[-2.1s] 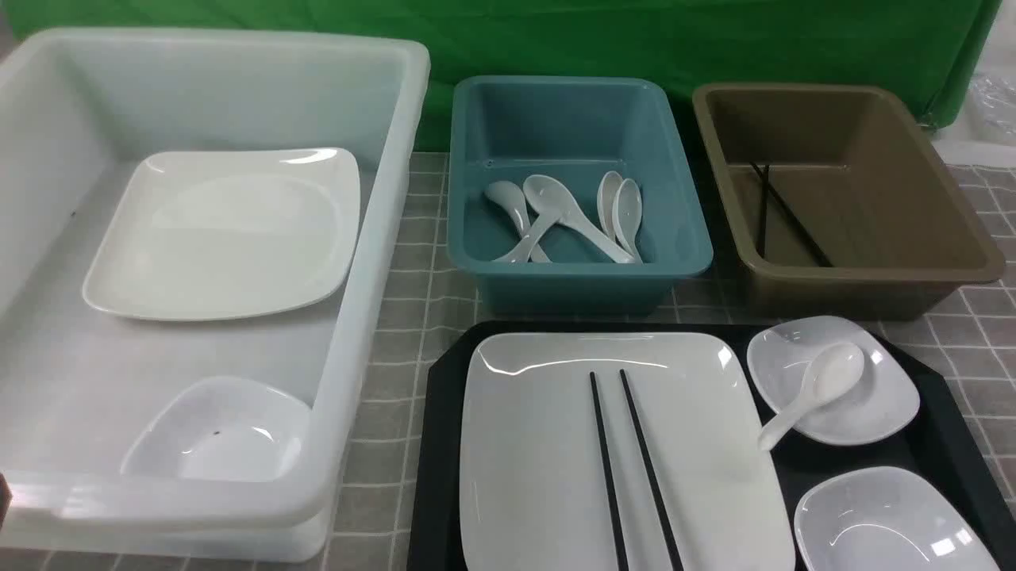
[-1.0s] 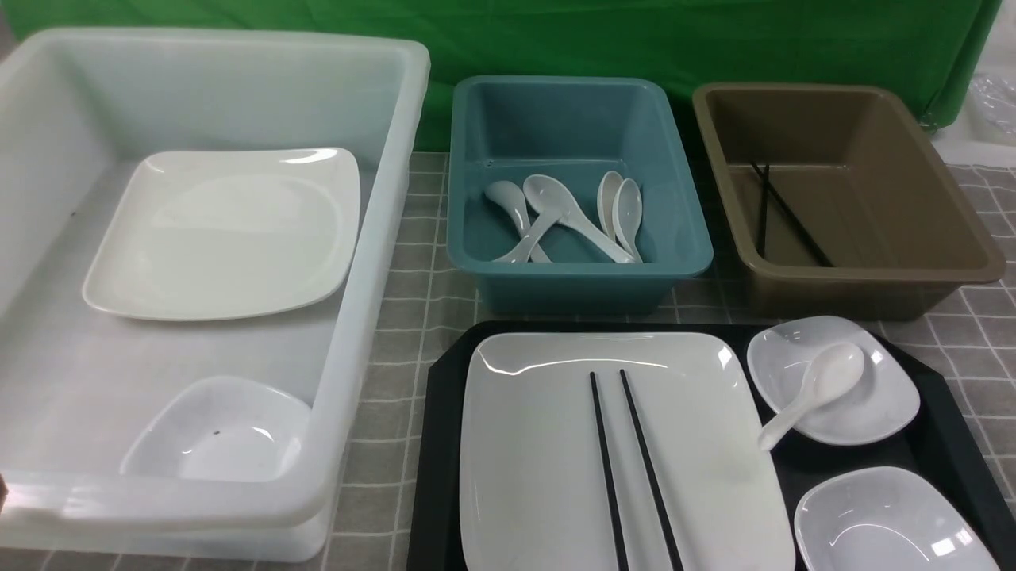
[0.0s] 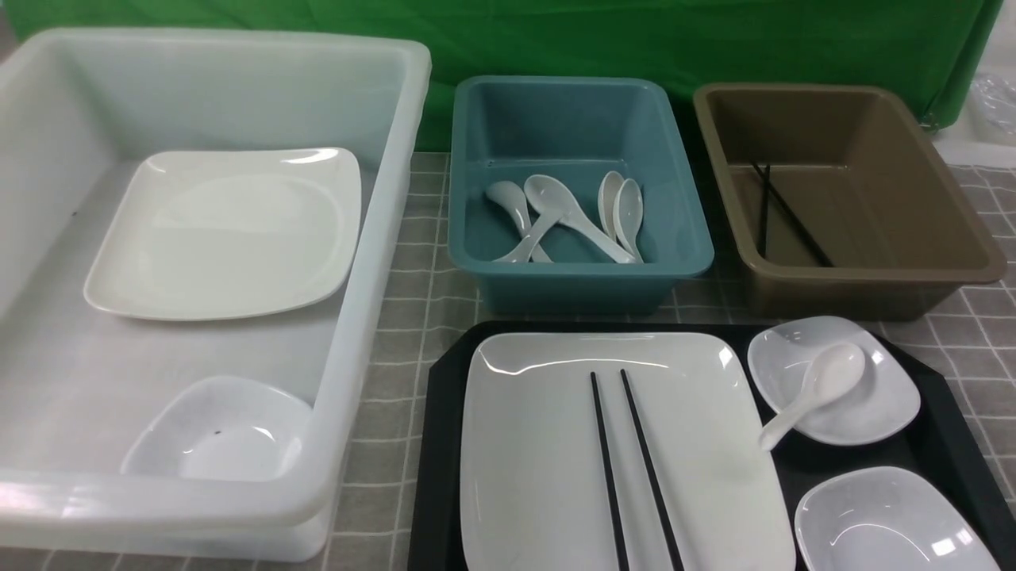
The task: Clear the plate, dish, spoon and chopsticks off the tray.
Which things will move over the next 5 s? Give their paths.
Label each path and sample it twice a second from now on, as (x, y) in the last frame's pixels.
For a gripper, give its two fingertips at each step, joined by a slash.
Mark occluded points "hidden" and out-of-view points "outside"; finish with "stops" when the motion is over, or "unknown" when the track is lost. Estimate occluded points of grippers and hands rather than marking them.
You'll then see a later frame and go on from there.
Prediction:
white soup spoon: (818, 389) (818, 389) (818, 389) (818, 389) (818, 393) (807, 373) (812, 379) (811, 369) (751, 215) (628, 150) (618, 193)
robot's left gripper: outside (11, 306)/(12, 306) (108, 356)/(109, 356) (117, 405)/(118, 405) (131, 425)/(132, 425) (132, 427)/(133, 427) (132, 423)/(132, 423) (131, 419)/(132, 419) (124, 346)/(125, 346) (289, 221)/(290, 221) (486, 385)/(486, 385)
robot's right gripper: outside outside outside (853, 368)/(884, 367) (824, 402)/(889, 410) (803, 370)/(865, 383) (800, 362)/(860, 379) (828, 352)/(840, 355) (758, 145)/(769, 148) (640, 93)/(651, 96) (624, 114)/(669, 122)

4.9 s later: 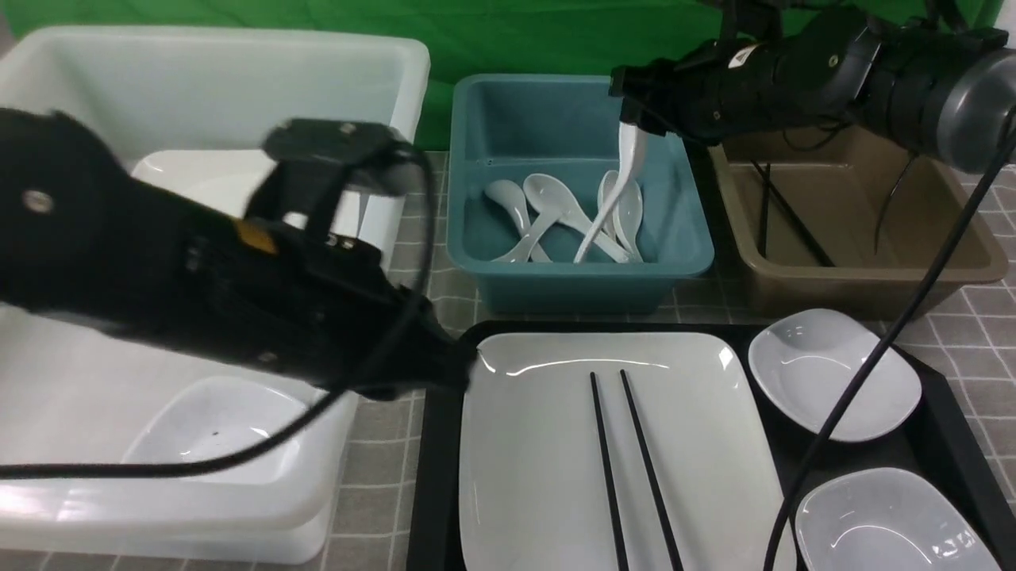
white soup spoon: (619, 179) (614, 225) (614, 225) (614, 225) (614, 225) hidden (614, 225) hidden hidden (614, 225) (614, 225)
black chopstick: (608, 474) (608, 474) (607, 482) (606, 494) (615, 499) (664, 471) (798, 159) (772, 167) (765, 189) (759, 218) (759, 220)
black chopstick: (651, 473) (651, 473) (641, 481) (625, 494) (623, 499) (676, 469) (813, 154) (783, 160) (780, 186) (784, 214) (784, 216)
robot's left gripper: (456, 365)/(456, 365) (512, 416)/(512, 416) (602, 428)/(632, 436) (601, 464)/(678, 475) (623, 476)/(633, 478) (711, 397)/(723, 400) (832, 47)/(846, 46) (796, 45)/(807, 45) (802, 127)/(818, 130) (753, 110)/(802, 121) (696, 166)/(696, 166)
robot's right gripper: (624, 110)/(656, 118) (805, 91)/(818, 89) outside outside outside outside outside outside outside outside outside

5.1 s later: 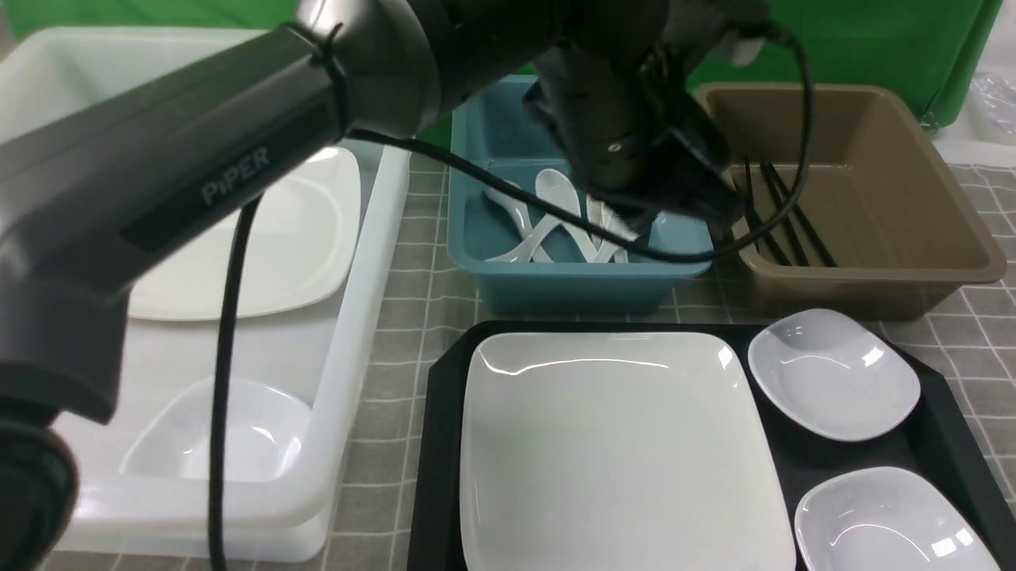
small white dish: (892, 530) (892, 530) (892, 530) (892, 530) (899, 530) (641, 219) (146, 254) (197, 375) (217, 429) stops
robot's left gripper: (643, 215)/(643, 215) (510, 472)/(510, 473) (442, 454)/(442, 454) (416, 484)/(416, 484) (418, 434)/(418, 434) outside outside outside outside (211, 384)/(212, 384) (271, 352)/(271, 352)
robot's right gripper: outside outside outside outside outside/(901, 569) (644, 237)/(652, 233) (112, 268)/(122, 261) (179, 397)/(193, 383) (214, 388)/(243, 359) (725, 91)/(729, 89) (867, 424)/(922, 400)

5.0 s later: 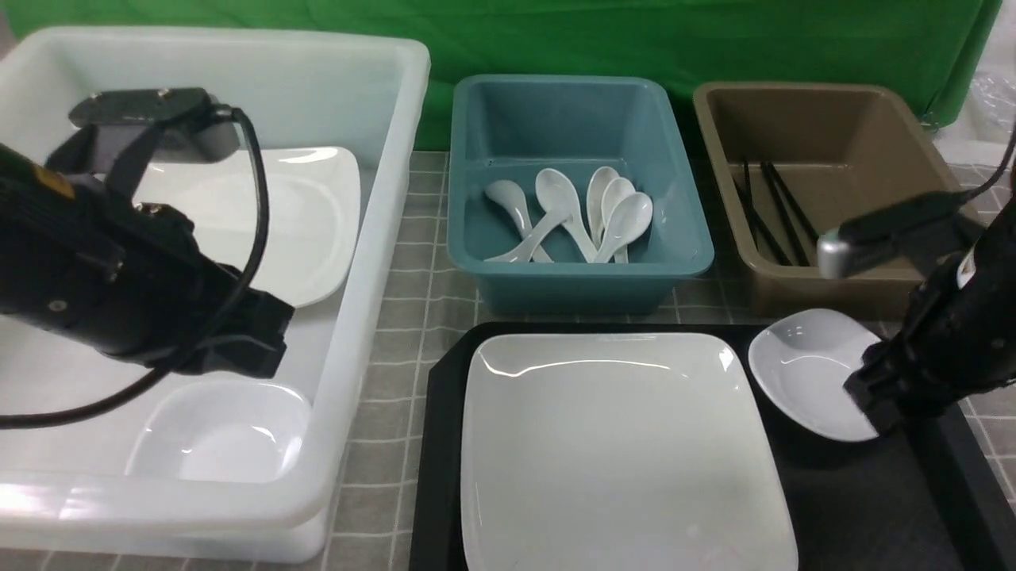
small white dish: (833, 374) (835, 376) (784, 314) (715, 230) (601, 230) (447, 305) (294, 381) (220, 419) (217, 427) stops
robot's left gripper: (270, 353)/(271, 354) (312, 327)/(312, 327) (367, 362)/(368, 362) (521, 330)/(521, 330) (130, 183)/(130, 183) outside outside (72, 238)/(73, 238) (190, 350)/(190, 350) (211, 405)/(211, 405) (247, 382)/(247, 382)
robot's right gripper: (880, 416)/(931, 394) (788, 443)/(838, 408) (814, 399)/(820, 393) (774, 246)/(781, 242) (425, 157)/(433, 151) (168, 349)/(176, 341) (156, 453)/(187, 417) (336, 367)/(375, 300) (720, 258)/(724, 255) (816, 280)/(820, 277) (798, 256)/(802, 252)

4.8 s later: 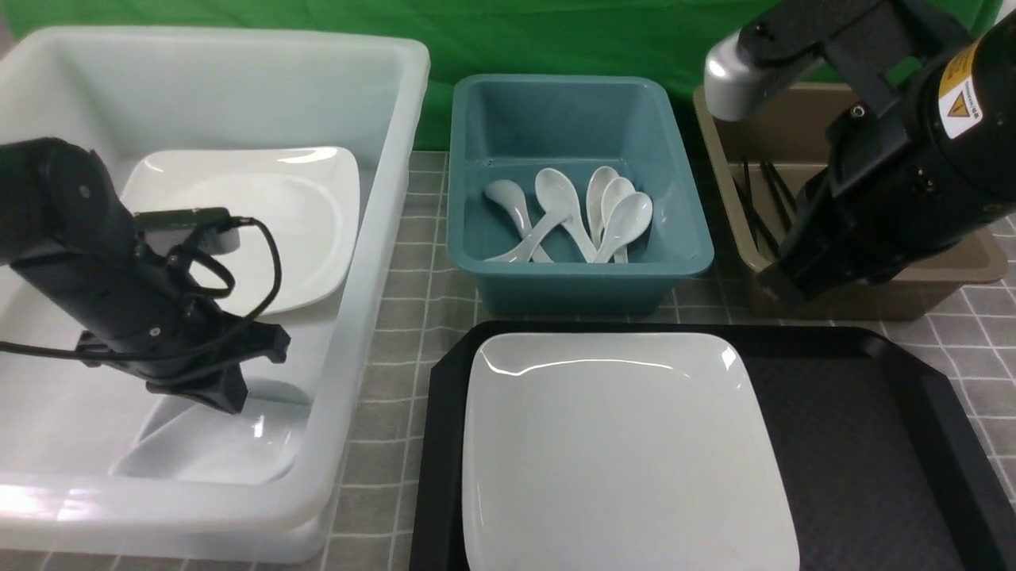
large white square plate: (622, 458) (622, 458) (622, 458) (622, 458) (618, 451) (612, 443) (617, 290) (444, 100) (288, 68) (225, 114) (206, 159)
robot's left gripper: (239, 398)/(240, 398) (247, 338)/(248, 338) (251, 331)/(251, 331) (300, 302)/(301, 302) (310, 424)/(310, 424) (310, 407)/(310, 407) (202, 322)/(202, 322) (92, 225)/(93, 225) (28, 204)/(29, 204) (26, 217)/(27, 217) (15, 220)/(16, 220)
robot's right gripper: (798, 256)/(802, 253) (797, 256)/(802, 252) (793, 263)/(797, 259) (871, 421)/(873, 420) (790, 518)/(855, 528) (747, 528)/(772, 531) (812, 359)/(819, 359) outside outside (322, 108)/(327, 110) (318, 105)/(344, 117)

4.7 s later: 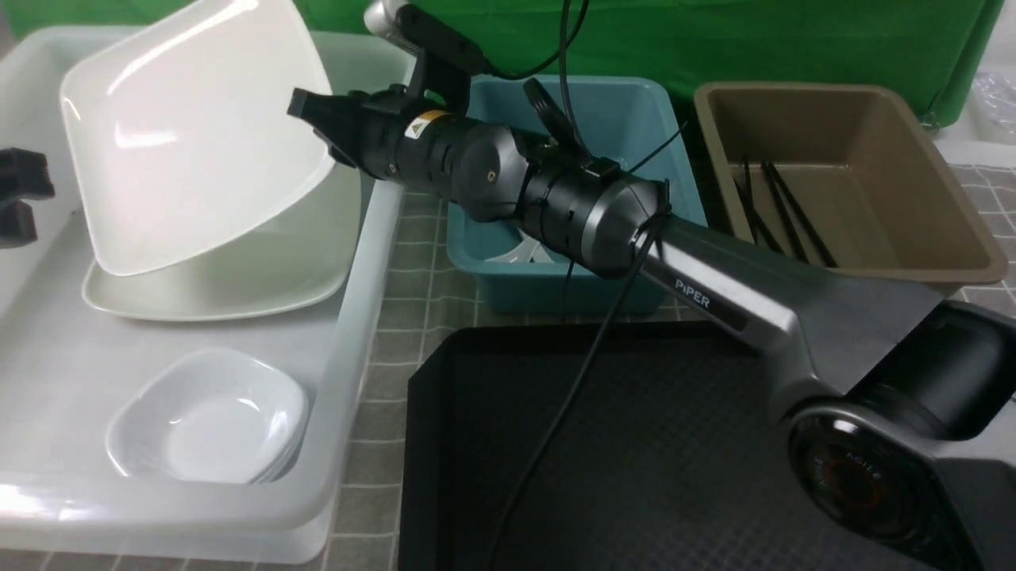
large white square plate: (200, 133) (211, 176) (221, 219) (224, 230) stops
robot's left gripper: (17, 220)/(18, 220) (15, 220)/(16, 220) (19, 240)/(20, 240) (165, 262)/(166, 262) (227, 287)/(228, 287) (107, 347)/(107, 348) (13, 386)/(14, 386) outside outside outside outside/(1, 501)
robot's right gripper: (324, 118)/(333, 122) (315, 107)/(343, 120) (390, 125)/(397, 124) outside outside outside outside stops

